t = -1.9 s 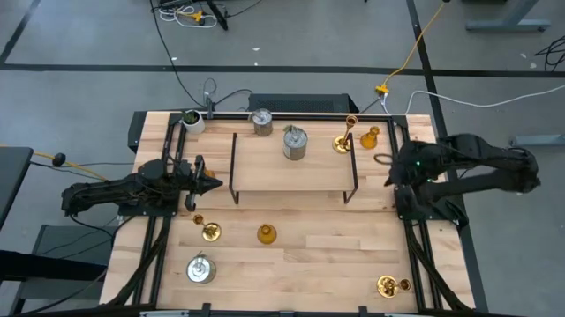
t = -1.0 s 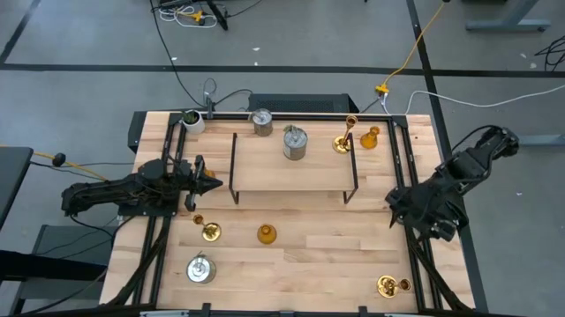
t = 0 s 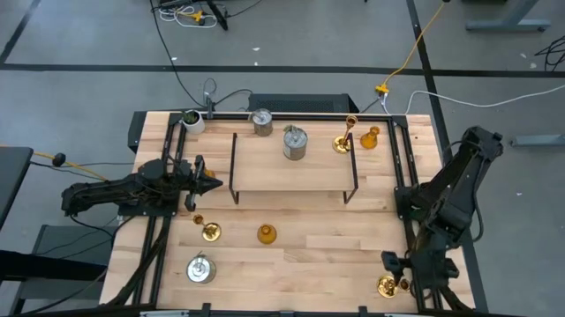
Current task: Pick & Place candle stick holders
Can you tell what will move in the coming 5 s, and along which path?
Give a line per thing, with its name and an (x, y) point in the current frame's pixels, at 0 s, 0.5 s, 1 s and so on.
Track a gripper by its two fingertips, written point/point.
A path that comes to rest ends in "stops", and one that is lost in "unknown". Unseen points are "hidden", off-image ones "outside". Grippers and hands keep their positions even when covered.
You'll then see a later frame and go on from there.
gold metal candlestick holder: (393, 286) (393, 286) (393, 286) (393, 286) (393, 286) (393, 286) (393, 286) (393, 286) (394, 285) (390, 281) (378, 269)
robot's right gripper: (424, 290)/(397, 286) (422, 294)/(397, 292) (421, 294)/(398, 293) (412, 295)/(395, 293) (412, 293)/(395, 291) (410, 293)/(397, 292) (409, 293)/(398, 292) (409, 293)/(398, 292) (410, 293)/(400, 291) (402, 289)/(391, 285) (393, 275)/(382, 269)

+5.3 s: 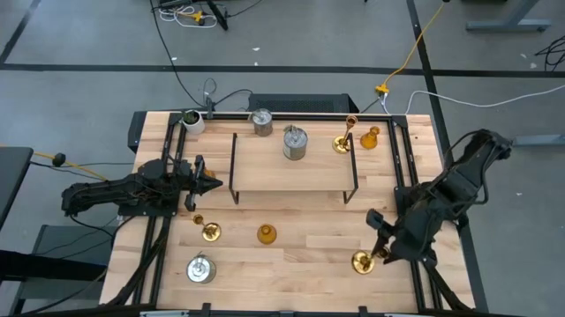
gold metal candlestick holder: (369, 259) (354, 237) (340, 206) (334, 173) (342, 165) (344, 159) (346, 153) stops
robot's right gripper: (384, 263)/(373, 256) (365, 238)/(356, 228) (345, 203)/(341, 192) (337, 162)/(339, 152) (342, 153)/(345, 144) (347, 144)/(351, 135) stops

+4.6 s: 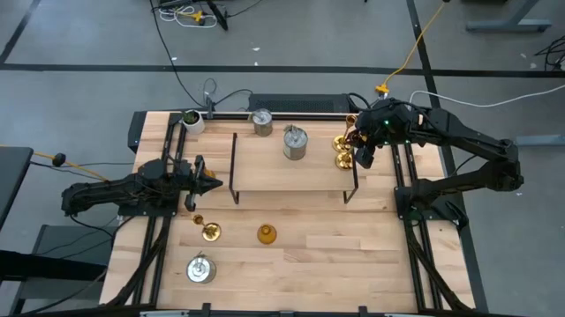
robot's right gripper: (347, 143)/(351, 134) (347, 143)/(351, 134) (345, 146)/(350, 135) (346, 150)/(353, 132) (360, 143)/(369, 124) (374, 132)/(388, 116) (385, 129)/(402, 117) (381, 137)/(398, 127) (373, 134)/(392, 129) (374, 128)/(394, 125) (369, 128)/(388, 125)

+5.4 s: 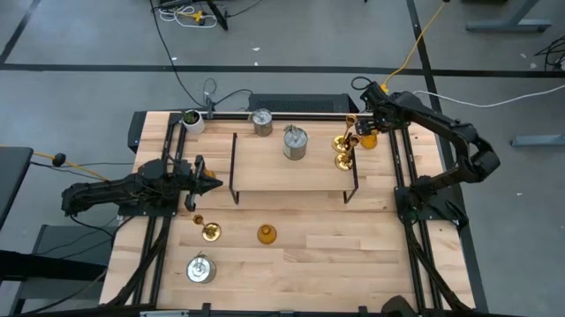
robot's right gripper: (367, 131)/(386, 127) (367, 131)/(385, 129) (371, 127)/(387, 127) (364, 127)/(377, 126) (362, 131)/(374, 130) (361, 134)/(374, 133) (361, 135)/(374, 134) (363, 135)/(371, 134) stops

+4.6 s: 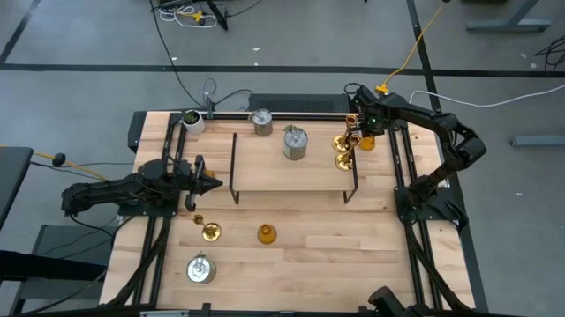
amber glass candlestick holder: (368, 139) (369, 140) (368, 140) (367, 139) (370, 136) (373, 132) (377, 129) (379, 118) (380, 97) (365, 96) (350, 96)
robot's right gripper: (366, 135)/(369, 135) (366, 136)/(369, 136) (367, 137)/(369, 136) (369, 135)/(371, 134) (372, 134)/(373, 133) (377, 129)/(378, 129) (383, 129)/(384, 129) (385, 118)/(386, 118) (387, 97)/(387, 97) (382, 83)/(383, 83) (364, 91)/(364, 91)

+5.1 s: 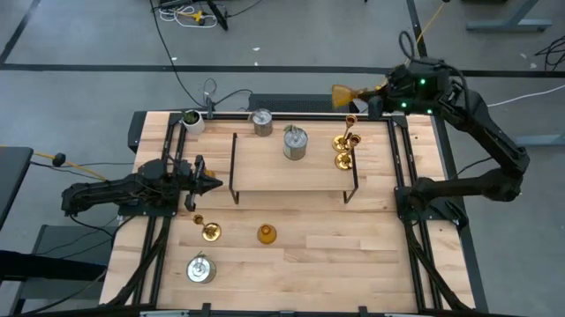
amber glass candlestick holder: (347, 96) (319, 131) (295, 171) (287, 196) (290, 201) stops
robot's left gripper: (223, 184)/(223, 184) (223, 184)/(223, 184) (223, 184)/(223, 184) (223, 184)/(223, 184) (223, 184)/(223, 184) (223, 184)/(223, 184) (224, 182)/(224, 183) (219, 176)/(219, 176) (213, 163)/(213, 164) (230, 153)/(230, 155) (252, 146)/(249, 162)
robot's right gripper: (358, 96)/(358, 96) (332, 128)/(332, 127) (307, 167)/(307, 166) (301, 195)/(301, 195) (303, 201)/(303, 200) stops

